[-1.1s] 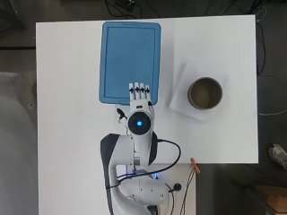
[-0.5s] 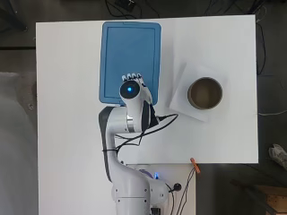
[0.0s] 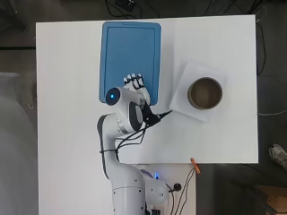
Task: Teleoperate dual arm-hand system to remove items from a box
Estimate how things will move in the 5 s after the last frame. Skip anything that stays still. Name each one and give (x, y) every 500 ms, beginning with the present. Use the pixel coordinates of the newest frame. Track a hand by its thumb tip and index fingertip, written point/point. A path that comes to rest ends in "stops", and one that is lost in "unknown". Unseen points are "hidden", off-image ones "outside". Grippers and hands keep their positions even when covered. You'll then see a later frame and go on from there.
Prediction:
blue plastic lid: (130, 63) (130, 63) (130, 60) (127, 43) (122, 24) (122, 24) (110, 14) (111, 19) stops
small red item: hidden hidden hidden hidden (132, 74) (136, 76) hidden hidden hidden hidden (204, 86)
five-fingered robot hand: (122, 97)/(125, 78) (123, 103)/(124, 86) (120, 93)/(125, 79) (122, 80)/(129, 66) (127, 72)/(134, 57) (132, 81)/(141, 69) (126, 78)/(134, 65) (124, 68)/(130, 54) (157, 77)/(161, 64) (191, 86)/(192, 73) (198, 90)/(204, 80)

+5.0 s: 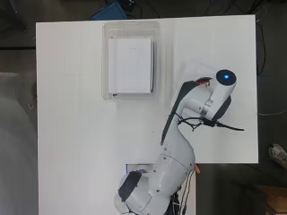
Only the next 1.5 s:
small red item: (204, 86) hidden hidden (207, 95)
five-fingered robot hand: (198, 90)/(204, 80) (196, 92)/(203, 82) (192, 95)/(201, 83) (175, 93)/(195, 78)

